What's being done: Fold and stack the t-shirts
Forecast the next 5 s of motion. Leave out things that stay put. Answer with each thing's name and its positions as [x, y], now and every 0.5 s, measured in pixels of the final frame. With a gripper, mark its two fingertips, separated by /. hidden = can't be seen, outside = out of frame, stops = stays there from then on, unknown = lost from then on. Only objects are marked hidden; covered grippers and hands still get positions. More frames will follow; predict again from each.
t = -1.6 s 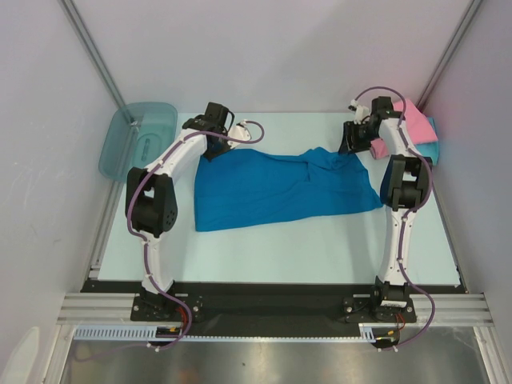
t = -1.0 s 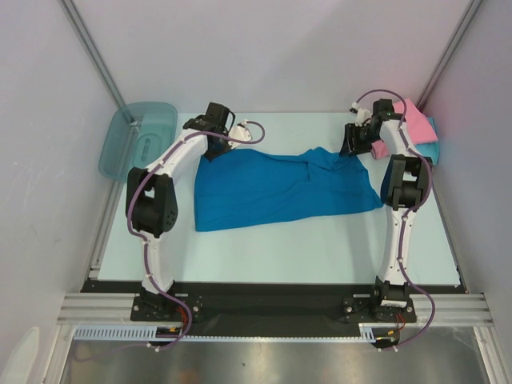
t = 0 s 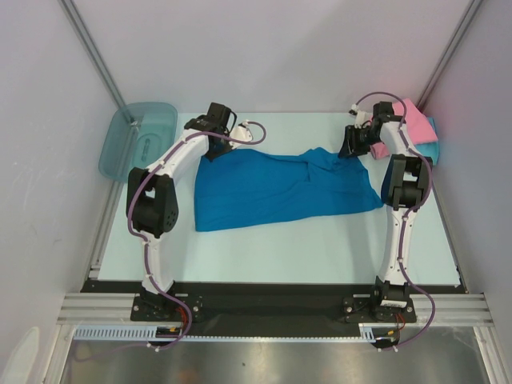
robot's left gripper: [211, 155]/[211, 155] [212, 154]/[212, 154] [212, 154]/[212, 154] [214, 153]/[214, 153] [211, 156]/[211, 156] [199, 158]/[199, 158] stops
robot's right gripper: [339, 157]/[345, 157] [339, 158]/[343, 158] [342, 153]/[342, 153] [342, 149]/[342, 149] [345, 149]/[345, 149] [358, 141]/[358, 141] [362, 146]/[362, 146] [357, 134]/[357, 134] [342, 116]/[342, 116] [347, 116]/[347, 116] [346, 106]/[346, 106]

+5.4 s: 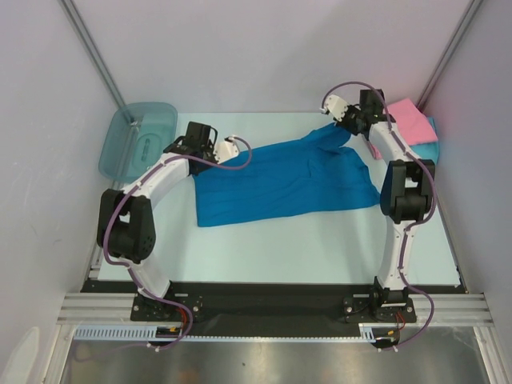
dark blue t-shirt: [283, 178] [285, 183] [286, 186] [286, 189] stops
robot's left gripper: [199, 163]/[199, 163] [198, 165]/[198, 165] [200, 173]/[200, 173] [201, 182]/[201, 182] [203, 185]/[203, 185] [203, 192]/[203, 192] [204, 193]/[204, 194] [201, 185]/[203, 206] [201, 165]/[206, 185] [208, 176]/[210, 185] [212, 182]/[212, 182]
robot's right gripper: [347, 124]/[347, 124] [359, 134]/[359, 134] [361, 146]/[361, 146] [364, 154]/[364, 154] [367, 157]/[367, 157] [368, 162]/[368, 162] [365, 170]/[365, 170] [363, 182]/[365, 165] [356, 151]/[356, 150] [336, 158]/[336, 158] [333, 166]/[333, 165]

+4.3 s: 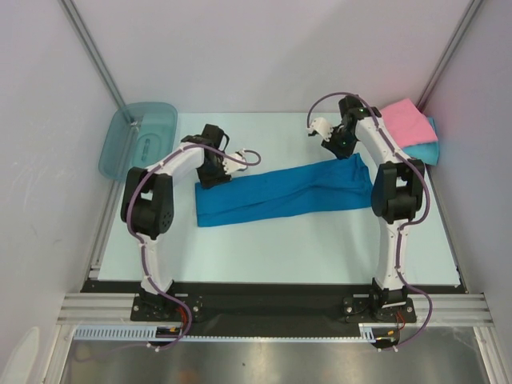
robot's left gripper: [206, 174]/[210, 188] [211, 180]/[211, 180] [214, 179]/[215, 183] [216, 178]/[218, 183] stops
robot's right gripper: [339, 158]/[340, 156] [336, 163]/[336, 163] [326, 179]/[329, 171] [326, 182]/[328, 176] [324, 173]/[328, 166] [325, 177]/[328, 172] [322, 176]/[323, 175] [324, 176]/[324, 176] [328, 183]/[328, 183] [324, 197]/[324, 197] [322, 207]/[323, 203]

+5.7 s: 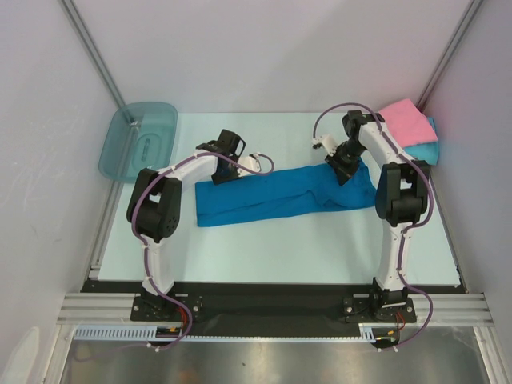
robot's left gripper: [219, 174]/[220, 181] [219, 174]/[220, 181] [219, 174]/[221, 181] [219, 174]/[221, 181] [220, 175]/[221, 178] [219, 181]/[219, 181] [216, 187]/[216, 187] [216, 187]/[216, 187] [213, 186]/[213, 186] stops
robot's right gripper: [339, 185]/[339, 185] [332, 194]/[332, 194] [327, 206]/[327, 206] [322, 207]/[322, 207] [336, 178]/[336, 178] [342, 168]/[342, 168] [354, 157]/[354, 157] [354, 156]/[354, 156] [358, 154]/[358, 154] [361, 154]/[361, 154] [360, 155]/[365, 149]

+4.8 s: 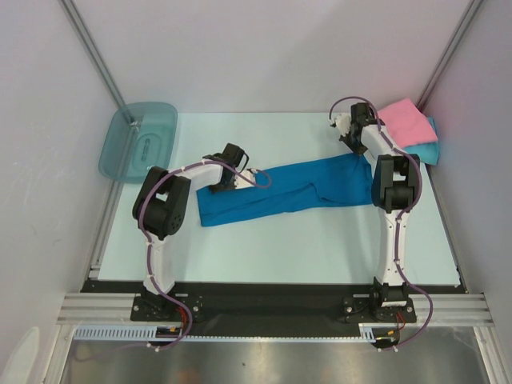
dark blue t-shirt: [292, 189] [292, 189] [292, 189] [292, 189] [292, 189] [292, 189] [294, 186] [296, 181] [292, 176] stops
robot's left gripper: [210, 186]/[210, 186] [209, 181]/[209, 183] [208, 178]/[209, 183] [207, 179]/[208, 183] [207, 178]/[208, 183] [206, 168]/[207, 173] [199, 159]/[200, 163] [195, 156]/[195, 160] [193, 155]/[194, 159] [193, 159]/[193, 163] [192, 162]/[193, 168]
robot's right gripper: [361, 154]/[362, 153] [358, 145]/[366, 137] [358, 138]/[363, 134] [355, 163]/[355, 163] [354, 177]/[354, 177] [359, 176]/[359, 176] [361, 163]/[361, 163] [356, 152]/[356, 152] [345, 137]/[345, 137] [327, 131]/[330, 126] [341, 137]/[354, 121]

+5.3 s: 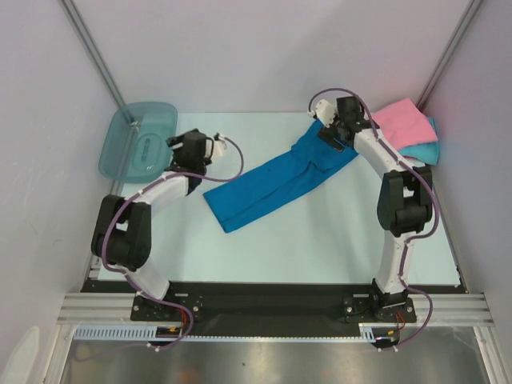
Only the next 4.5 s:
dark blue t-shirt: [290, 174] [290, 174] [290, 174] [290, 174] [290, 174] [290, 174] [290, 174] [290, 174] [302, 180] [313, 192]
robot's left gripper: [170, 140]/[180, 159] [125, 139]/[144, 154] [121, 137]/[144, 149] [120, 133]/[143, 143] [115, 131]/[140, 141] [115, 131]/[140, 141] [114, 125]/[139, 135] [116, 127]/[141, 137] [117, 125]/[141, 135] [115, 97]/[139, 109]
robot's right gripper: [338, 143]/[351, 126] [274, 186]/[277, 163] [240, 218]/[237, 195] [235, 248]/[228, 226] [221, 238]/[216, 217] [227, 231]/[222, 210] [233, 230]/[229, 213] [232, 218]/[232, 218] [275, 234]/[275, 234] [313, 257]/[313, 257]

